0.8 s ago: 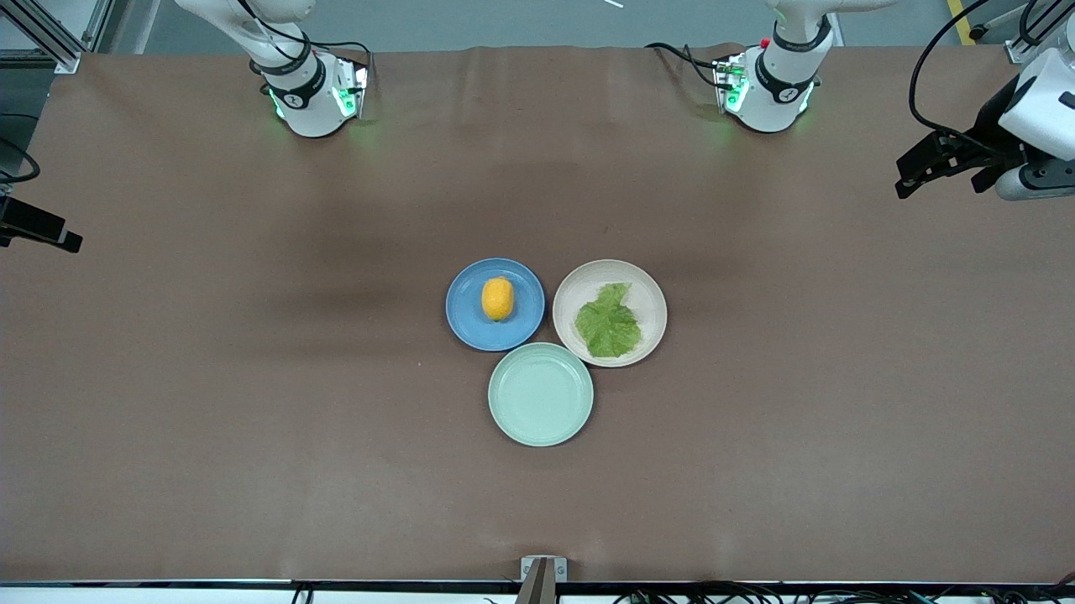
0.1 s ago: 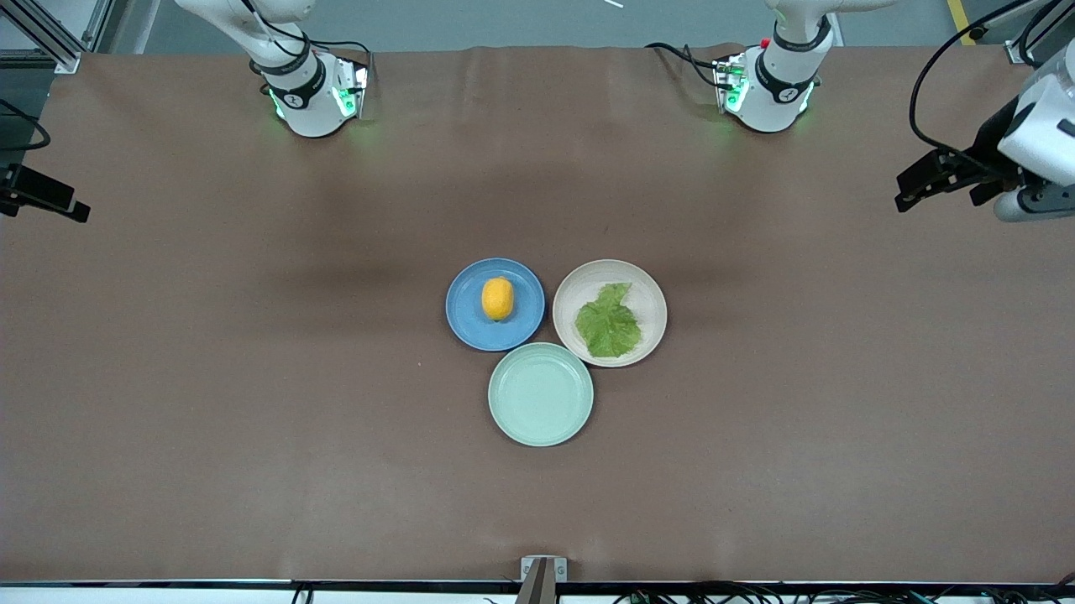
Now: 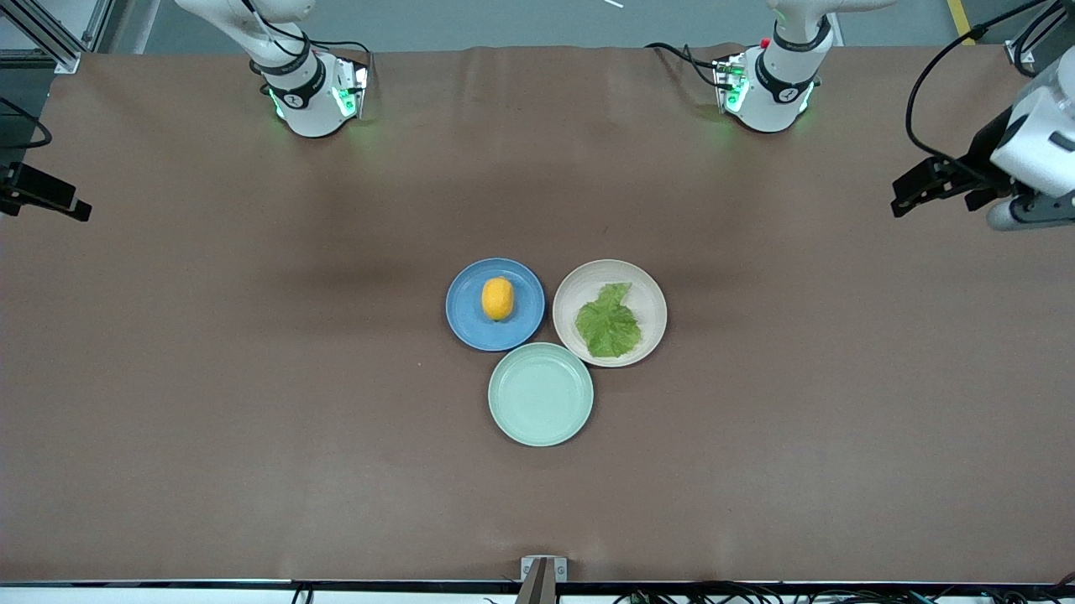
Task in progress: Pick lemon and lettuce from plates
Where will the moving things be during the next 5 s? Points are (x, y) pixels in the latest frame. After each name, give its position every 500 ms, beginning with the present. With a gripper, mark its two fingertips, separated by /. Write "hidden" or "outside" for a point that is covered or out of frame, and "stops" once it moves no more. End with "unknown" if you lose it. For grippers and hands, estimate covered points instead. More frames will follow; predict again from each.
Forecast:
yellow lemon: (497, 299) (497, 299) (497, 299) (497, 299) (497, 299) (497, 299) (497, 299) (418, 257) (309, 240) (212, 280) (216, 311)
green lettuce leaf: (608, 322) (608, 322) (608, 322) (608, 322) (608, 322) (608, 322) (608, 322) (612, 326) (641, 329) (720, 331) (780, 340)
robot's left gripper: (896, 212)/(963, 206) (824, 260)/(882, 248) (729, 312)/(774, 286) (655, 340)/(685, 303) (625, 343)/(639, 304) (617, 332)/(621, 296) (618, 326)/(621, 298) (623, 317)/(623, 315) (642, 325)/(643, 323) (743, 326)/(744, 324) (806, 339)/(807, 337)
robot's right gripper: (23, 209)/(88, 214) (115, 224)/(180, 216) (322, 257)/(380, 244) (437, 286)/(486, 280) (479, 288)/(524, 286) (474, 296)/(517, 295) (484, 299)/(511, 299) (452, 264)/(482, 265) (279, 228)/(316, 228) (190, 281)/(223, 278) (201, 310)/(229, 308)

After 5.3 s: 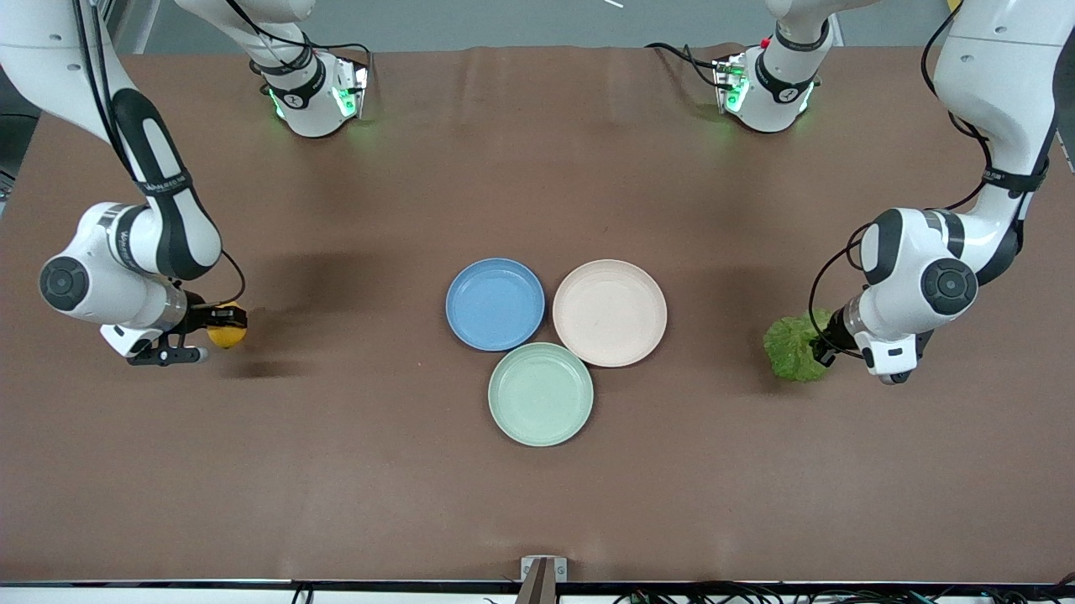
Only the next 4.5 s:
robot's left gripper: (815, 346)/(816, 344) (808, 361)/(820, 340) (837, 369)/(867, 334) (881, 351)/(920, 316) (897, 307)/(951, 277) (916, 254)/(978, 234) (914, 214)/(983, 204) (886, 209)/(953, 202) (896, 207)/(963, 200) (904, 205)/(973, 196)
robot's right gripper: (214, 324)/(241, 323) (219, 330)/(248, 328) (180, 299)/(228, 296) (116, 227)/(175, 222) (54, 208)/(123, 202) (36, 228)/(109, 222) (34, 251)/(107, 245) stops

